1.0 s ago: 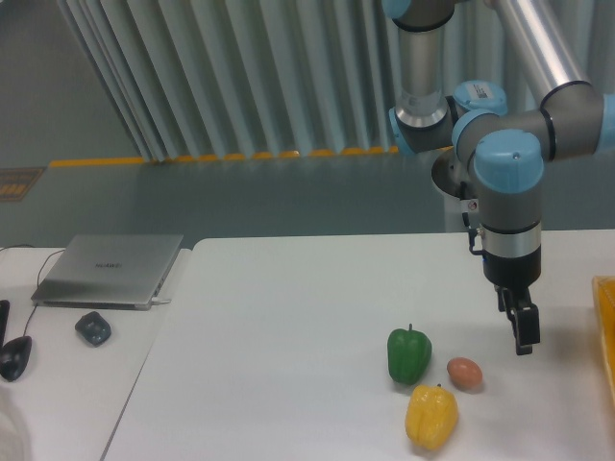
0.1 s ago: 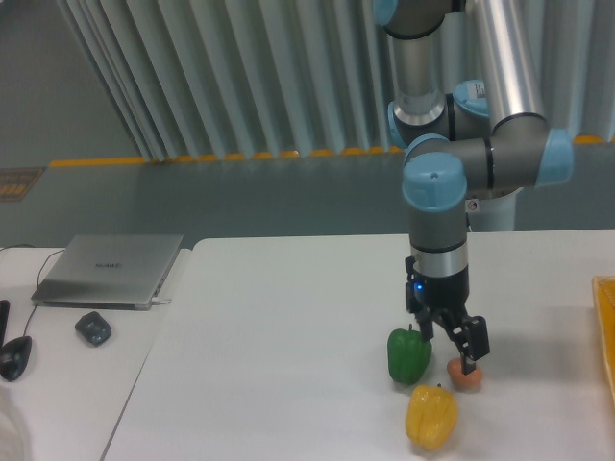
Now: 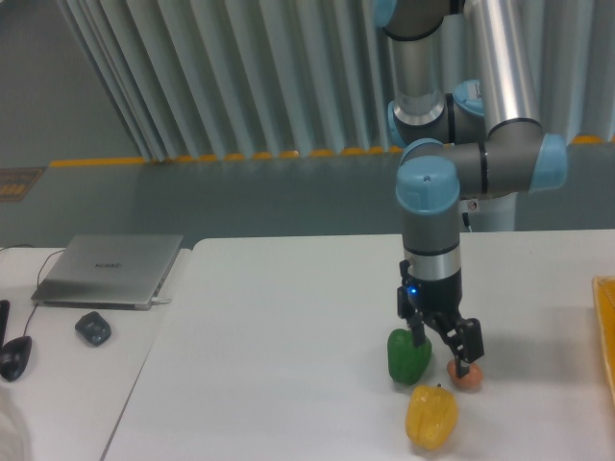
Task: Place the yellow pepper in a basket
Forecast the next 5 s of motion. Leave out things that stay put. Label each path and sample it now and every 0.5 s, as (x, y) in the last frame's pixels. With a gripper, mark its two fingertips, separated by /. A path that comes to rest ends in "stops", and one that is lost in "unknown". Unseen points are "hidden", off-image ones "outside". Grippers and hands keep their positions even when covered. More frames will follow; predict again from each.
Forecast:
gripper: (460, 372)/(419, 345) (459, 385)/(407, 369) (459, 396)/(406, 383) (450, 399)/(398, 386) (446, 402)/(395, 387) (442, 407)/(392, 391) (443, 411)/(394, 395) (452, 416)/(402, 399) (452, 419)/(403, 402) (453, 420)/(403, 403) (444, 417)/(424, 411)

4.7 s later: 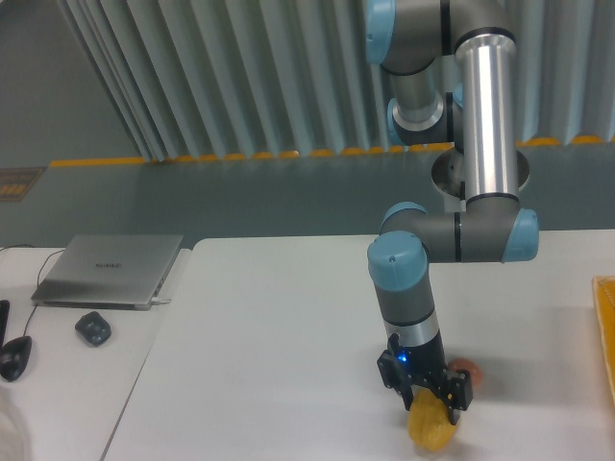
yellow bell pepper: (432, 419) (443, 400) (464, 380) (528, 358) (613, 352) hidden hidden hidden hidden hidden hidden
gripper: (450, 420)/(418, 410) (441, 414)/(428, 410) (465, 380)/(450, 373) (534, 360)/(520, 351) outside outside outside outside outside outside (581, 353)/(557, 310)

